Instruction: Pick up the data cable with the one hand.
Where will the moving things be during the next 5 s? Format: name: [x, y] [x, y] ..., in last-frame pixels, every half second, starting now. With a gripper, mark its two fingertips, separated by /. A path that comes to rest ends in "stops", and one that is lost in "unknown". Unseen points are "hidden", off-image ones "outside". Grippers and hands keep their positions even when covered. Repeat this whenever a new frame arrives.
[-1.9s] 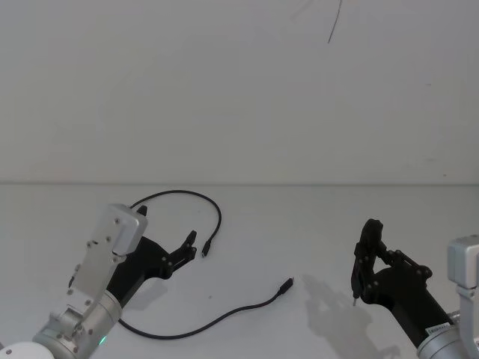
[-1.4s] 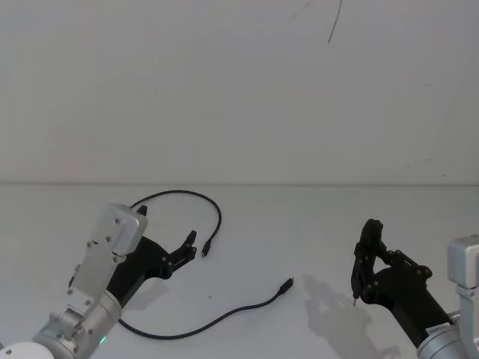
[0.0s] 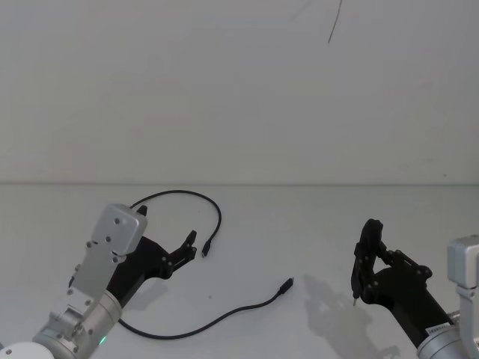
robot's left gripper: [148, 206]/[195, 232] [143, 203]/[188, 231] [127, 203]/[170, 237] [129, 215]/[168, 252] [144, 230]/[179, 269] [155, 244]/[188, 282] [174, 258]/[204, 298] [190, 269]/[218, 311] [203, 276]/[232, 316] [213, 280]/[243, 317] [219, 287]/[249, 323]

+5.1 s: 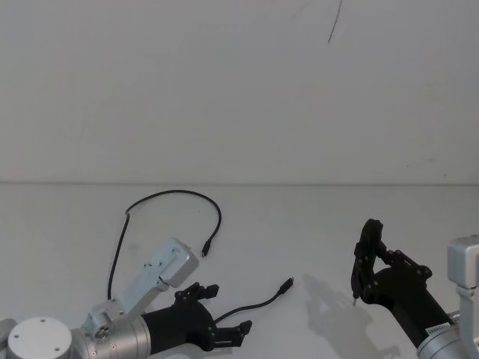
black data cable: [187, 268] [187, 268] [187, 268] [187, 267] [186, 265] [183, 265] [180, 266] [176, 267] [177, 268] [181, 268] [185, 268]
black tester pen: [364, 259] [364, 259] [364, 259] [364, 259] [364, 259] [364, 259] [364, 259] [364, 259] [363, 256] [361, 252] [359, 248]
robot's left gripper: [221, 288]/[251, 324] [228, 292]/[258, 328] [233, 296]/[257, 325] [239, 304]/[250, 317] [242, 307]/[244, 310] [225, 286]/[227, 289] [205, 287]/[208, 290] [209, 301]/[212, 304] [225, 303]/[228, 307] [232, 303]/[234, 307] [234, 303]/[236, 307]
robot's right gripper: [361, 249]/[375, 245] [361, 249]/[375, 245] [361, 249]/[375, 245] [361, 249]/[375, 245] [361, 249]/[375, 245] [361, 249]/[375, 245] [361, 249]/[375, 245] [361, 249]/[375, 245] [361, 249]/[375, 245] [361, 249]/[374, 245] [356, 238]/[370, 235]

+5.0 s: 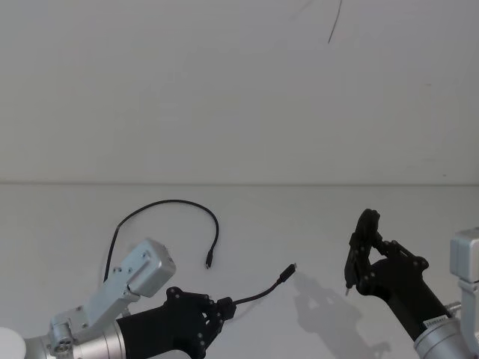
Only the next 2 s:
black tester pen: [359, 248] [348, 239] [336, 231] [324, 223] [308, 218]
robot's right gripper: [356, 238]/[370, 235] [341, 221]/[355, 218] [329, 216]/[342, 212] [321, 213]/[334, 210] [304, 209]/[317, 206]

